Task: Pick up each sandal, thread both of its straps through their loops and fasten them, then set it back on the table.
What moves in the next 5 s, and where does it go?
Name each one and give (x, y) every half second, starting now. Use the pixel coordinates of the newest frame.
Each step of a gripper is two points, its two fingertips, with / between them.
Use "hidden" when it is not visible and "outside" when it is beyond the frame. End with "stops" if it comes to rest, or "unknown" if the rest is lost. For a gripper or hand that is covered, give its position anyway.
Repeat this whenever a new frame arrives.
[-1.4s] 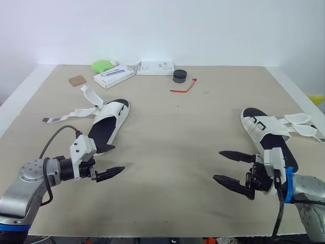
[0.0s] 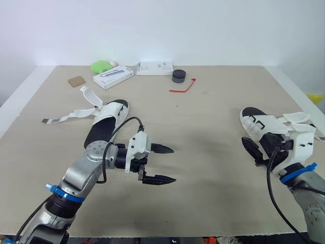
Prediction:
white and black strap sandal: (271, 136) (266, 135) (261, 134) (244, 137) (189, 151) (187, 156) (185, 161) (183, 164) stops
left gripper: (174, 151)/(176, 180) (172, 149)/(175, 176) (170, 146)/(174, 172) (165, 144)/(169, 169) (151, 145)/(153, 170) (150, 147)/(152, 173) (149, 150)/(151, 176) (148, 150)/(151, 176) (148, 149)/(151, 172) (147, 152)/(150, 167) (152, 161)/(153, 164)
right gripper: (264, 135)/(242, 138) (257, 133)/(242, 136) (251, 131)/(241, 133) (235, 136)/(231, 138) (192, 160)/(191, 166) (192, 161)/(194, 176) (193, 163)/(198, 186) (197, 155)/(202, 181) (202, 144)/(203, 164) (201, 142)/(202, 168) (197, 137)/(196, 161)

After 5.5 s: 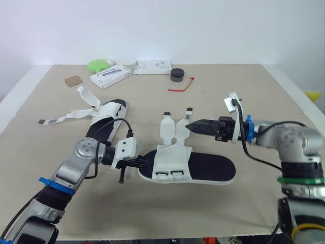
left gripper: (152, 162)/(153, 165) (152, 161)/(153, 164) (152, 161)/(153, 164) (152, 161)/(153, 164) (153, 161)/(154, 164) (154, 161)/(154, 164) (154, 160)/(154, 163) (154, 160)/(155, 163) (155, 160)/(155, 163) (155, 159)/(155, 162) (154, 153)/(155, 156)
right gripper: (185, 126)/(187, 128) (184, 122)/(186, 124) (183, 118)/(185, 120) (182, 116)/(184, 118) (182, 106)/(183, 107) (173, 128)/(174, 130) (172, 153)/(174, 154) (178, 152)/(185, 178) (181, 174)/(188, 203) (179, 183)/(180, 205) (174, 176)/(171, 195)

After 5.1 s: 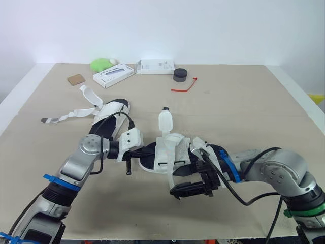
right gripper: (173, 174)/(170, 192) (172, 185)/(171, 188) (171, 180)/(170, 182) (176, 167)/(175, 169) (181, 154)/(180, 156) (182, 147)/(181, 149) (175, 147)/(174, 149) (166, 148)/(165, 149) (163, 151)/(162, 152) (168, 149)/(168, 151) (174, 148)/(173, 150)

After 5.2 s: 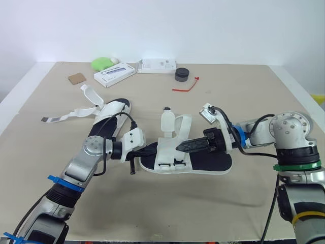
white and black strap sandal: (184, 155) (184, 155) (184, 155) (184, 157) (185, 160) (184, 160) (185, 160) (185, 160) (185, 161) (191, 157) (192, 165)
right gripper: (176, 147)/(176, 149) (177, 147)/(177, 148) (179, 147)/(178, 149) (178, 151)/(177, 153) (177, 157)/(176, 159) (176, 162)/(175, 164) (174, 154)/(173, 155) (173, 147)/(173, 149) (173, 161)/(172, 163) (181, 161)/(180, 162) (181, 161)/(181, 163)

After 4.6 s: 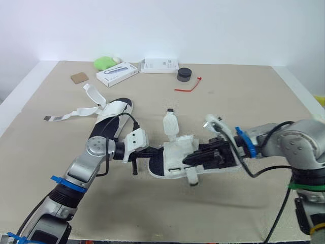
white and black strap sandal: (192, 156) (192, 167) (191, 167) (190, 167) (190, 168) (190, 168) (190, 167) (189, 164) (186, 159) (183, 155) (184, 156)
left gripper: (159, 151)/(159, 154) (158, 151)/(158, 153) (157, 158)/(157, 160) (156, 163)/(157, 166) (157, 163)/(158, 166) (157, 163)/(157, 166) (157, 162)/(157, 165) (156, 161)/(156, 164) (154, 159)/(155, 162) (153, 151)/(154, 155) (154, 152)/(154, 156)
right gripper: (183, 161)/(182, 162) (181, 162)/(180, 163) (177, 155)/(176, 157) (176, 151)/(175, 156) (187, 157)/(184, 174) (191, 166)/(190, 184) (195, 176)/(196, 194) (191, 178)/(192, 195) (184, 174)/(181, 192) (178, 170)/(173, 183) (175, 176)/(174, 178)

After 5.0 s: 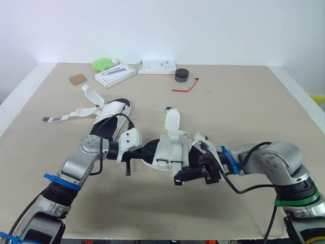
white and black strap sandal: (184, 156) (184, 159) (186, 160) (186, 160) (185, 159) (185, 159) (185, 159) (184, 158) (185, 157) (187, 153) (187, 148)
right gripper: (175, 176)/(174, 178) (182, 194)/(181, 196) (192, 206)/(191, 209) (188, 177)/(194, 198) (178, 161)/(189, 184) (169, 168)/(183, 186) (167, 175)/(178, 187) (168, 179)/(173, 184) (165, 161)/(166, 165) (169, 139)/(170, 141) (171, 132)/(171, 134)

